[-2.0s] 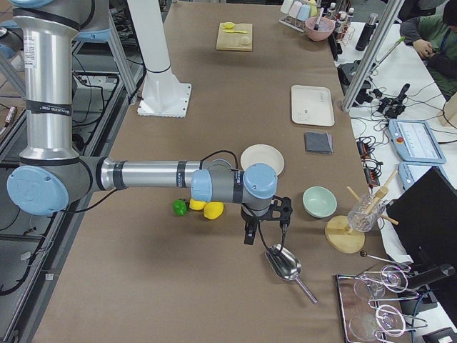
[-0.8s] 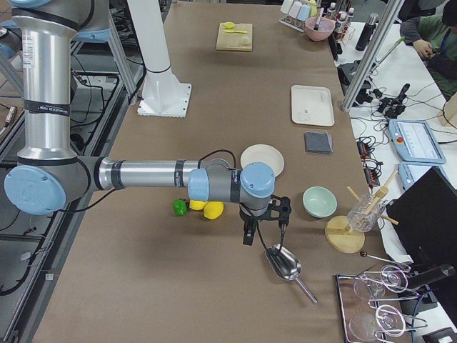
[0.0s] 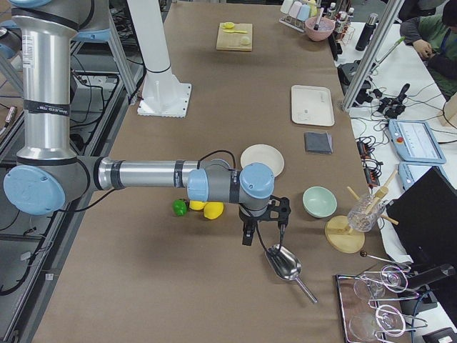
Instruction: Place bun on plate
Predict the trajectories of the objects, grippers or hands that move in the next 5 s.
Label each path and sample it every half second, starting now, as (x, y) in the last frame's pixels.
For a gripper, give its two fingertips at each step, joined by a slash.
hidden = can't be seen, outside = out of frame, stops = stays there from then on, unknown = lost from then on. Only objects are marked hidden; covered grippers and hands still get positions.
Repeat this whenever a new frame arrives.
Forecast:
robot's right gripper: (251, 214)/(247, 239) (251, 214)/(247, 239) (251, 213)/(248, 239) (257, 206)/(255, 230) (258, 204)/(258, 227) (265, 194)/(263, 218) (265, 180)/(268, 201) (264, 169)/(266, 189) (259, 167)/(259, 185) (257, 170)/(258, 183) (259, 177)/(259, 178)

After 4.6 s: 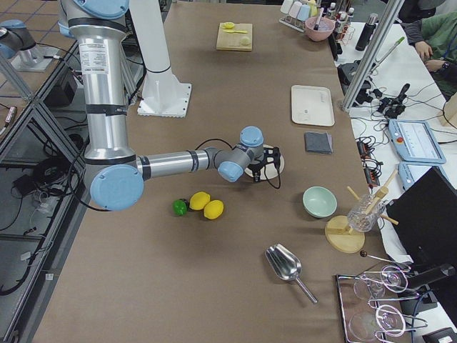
round cream plate: (262, 161) (264, 154) (265, 146) (261, 126) (257, 106) (255, 94) (255, 96) stops
robot's left gripper: outside outside outside outside outside outside outside outside outside outside (258, 2)/(257, 8)
robot's right gripper: (257, 171)/(258, 181) (260, 176)/(260, 177) (270, 158)/(269, 159) (271, 125)/(271, 126) (262, 106)/(262, 107) (258, 104)/(258, 105) (256, 105)/(256, 106) (254, 104)/(254, 109) (260, 98)/(260, 112) (272, 111)/(272, 127) (277, 131)/(279, 148)

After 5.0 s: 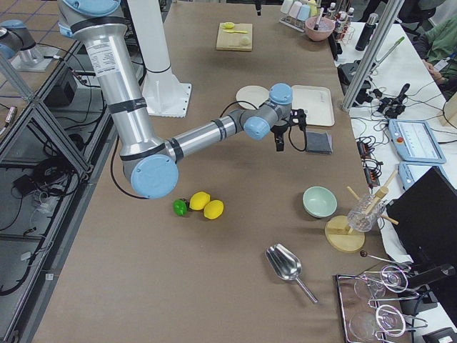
small pale bun: (245, 41) (245, 41) (245, 41) (245, 41) (245, 40) (246, 39) (248, 38) (254, 39) (260, 49) (257, 69) (254, 89)
robot's left gripper: (257, 2)/(257, 9) (249, 18)/(249, 25) (245, 26)/(244, 32) (243, 29)/(242, 36) (242, 30)/(242, 36) (242, 33)/(242, 36) (243, 33)/(243, 34) (249, 31)/(249, 33) (262, 41)/(262, 43) (254, 66)/(255, 68) (250, 86)/(251, 88)
robot's right gripper: (276, 132)/(279, 149) (273, 142)/(276, 159) (272, 141)/(274, 159) (271, 139)/(273, 157) (272, 138)/(274, 156) (271, 138)/(273, 155) (270, 136)/(273, 154) stops

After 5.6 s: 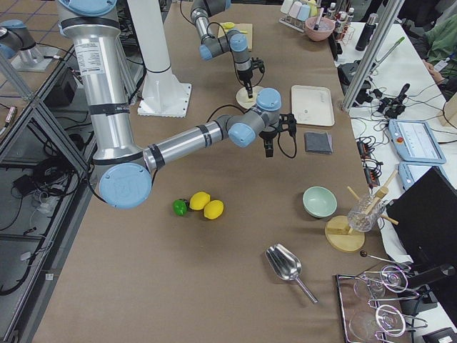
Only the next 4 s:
robot's left gripper: (248, 93)/(249, 95) (248, 94)/(249, 96) (250, 85)/(253, 94) (256, 67)/(260, 75) (262, 52)/(266, 59) (266, 30)/(267, 38) outside/(266, 5) outside outside
robot's right gripper: (266, 137)/(268, 155) (266, 136)/(268, 154) (266, 135)/(268, 153) (270, 135)/(273, 153) (271, 139)/(275, 156) (280, 161)/(283, 180) (277, 185)/(277, 208) (268, 207)/(263, 232) (263, 217)/(256, 242)

